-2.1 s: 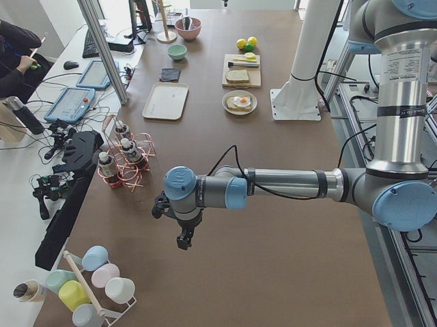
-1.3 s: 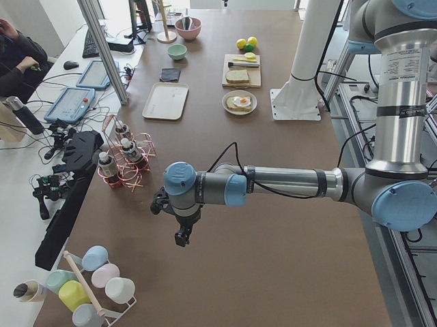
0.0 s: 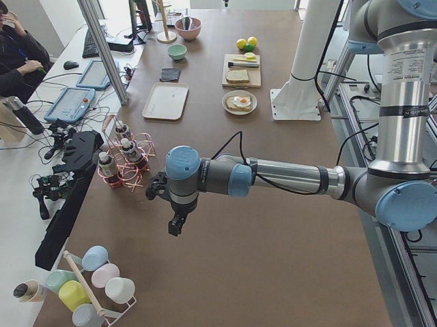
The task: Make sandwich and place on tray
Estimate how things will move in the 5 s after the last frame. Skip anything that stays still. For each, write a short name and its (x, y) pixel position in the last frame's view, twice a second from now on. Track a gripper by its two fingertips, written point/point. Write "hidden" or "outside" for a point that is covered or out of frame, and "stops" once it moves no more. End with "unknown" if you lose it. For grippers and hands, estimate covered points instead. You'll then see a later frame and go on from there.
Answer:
robot's left gripper: (178, 232)/(191, 209) (173, 229)/(187, 208) (171, 227)/(186, 206) (169, 224)/(185, 203) (170, 206)/(182, 186) (181, 176)/(189, 157) (193, 154)/(199, 136) (198, 142)/(203, 124) (201, 133)/(206, 116) stops
robot's right gripper: (226, 9)/(224, 3) (225, 8)/(223, 2) (224, 7)/(222, 1) (223, 7)/(221, 2) (222, 8)/(220, 3) (221, 12)/(220, 7) (219, 23)/(219, 18) (220, 41)/(221, 38) (224, 57)/(225, 53) (229, 67)/(229, 63) (231, 72)/(231, 68)

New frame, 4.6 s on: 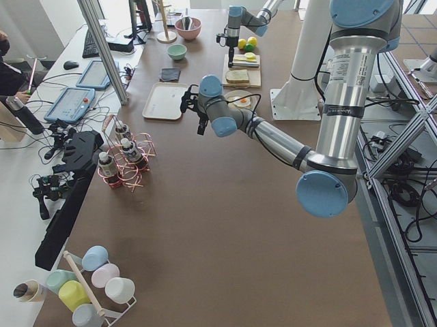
plain bread slice: (238, 76) (238, 76) (238, 76) (237, 76) (236, 74) (234, 71) (235, 75) (238, 83) (241, 90) (241, 94) (241, 96)
robot's right gripper: (229, 68)/(229, 64) (232, 72)/(232, 68) (233, 74)/(232, 71) (232, 74)/(232, 74) (232, 73)/(232, 73) (229, 65)/(229, 65) (229, 63)/(229, 63) (234, 73)/(234, 73) (238, 83)/(238, 83) (237, 86)/(237, 86) (236, 89)/(236, 89)

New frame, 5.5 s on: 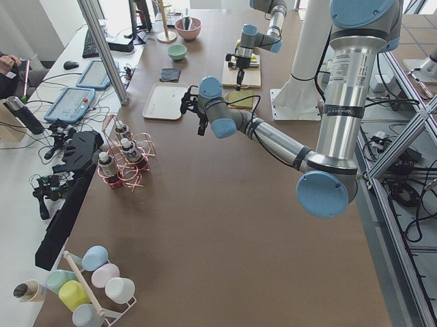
robot's left gripper: (201, 133)/(206, 116) (201, 133)/(206, 116) (201, 134)/(206, 117) (201, 134)/(206, 117) (201, 133)/(206, 116) (203, 132)/(208, 115) (207, 130)/(212, 114) (209, 128)/(214, 112) (214, 126)/(220, 111) (227, 122)/(232, 108) (239, 122)/(242, 109)
robot's right gripper: (237, 91)/(237, 91) (236, 92)/(236, 92) (236, 93)/(236, 93) (235, 93)/(236, 91) (224, 80)/(227, 77) (211, 64)/(214, 58) (213, 40)/(213, 33) (219, 21)/(218, 15) (223, 11)/(222, 5) stops

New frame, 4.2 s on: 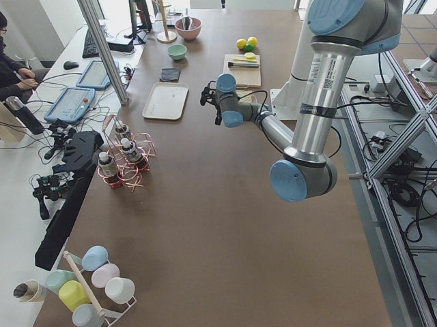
robot's left gripper: (218, 124)/(223, 109) (231, 123)/(236, 109) (241, 121)/(243, 108) (241, 121)/(242, 107) (241, 121)/(240, 108) (243, 122)/(242, 109) (244, 118)/(243, 111) stops

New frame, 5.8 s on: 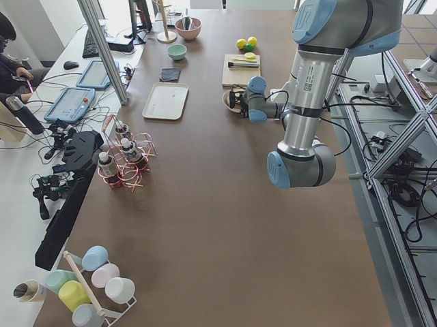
plain bread slice: (240, 97) (228, 92) (210, 87) (188, 84) (171, 85) (166, 94) (166, 94) stops
white plate with egg toast: (240, 100) (228, 96) (209, 90) (187, 87) (170, 88) (165, 97) stops
robot's left gripper: (241, 114)/(241, 114) (232, 110)/(232, 110) (212, 104)/(212, 104) (188, 98)/(188, 98) (170, 99)/(170, 99) (164, 109)/(164, 109) (168, 109)/(168, 109) (164, 111)/(165, 101) (177, 114)/(177, 100) (191, 138)/(194, 123) (182, 196)/(191, 178)

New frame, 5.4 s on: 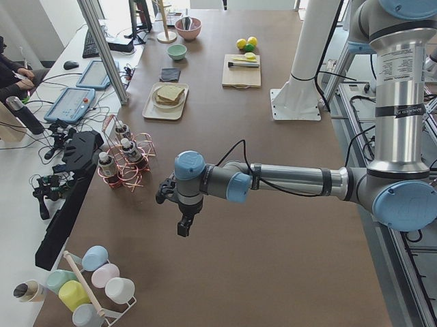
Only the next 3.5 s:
robot's left gripper: (186, 234)/(197, 213) (191, 246)/(200, 224) (195, 252)/(203, 229) (198, 255)/(205, 231) (199, 257)/(206, 233) stops

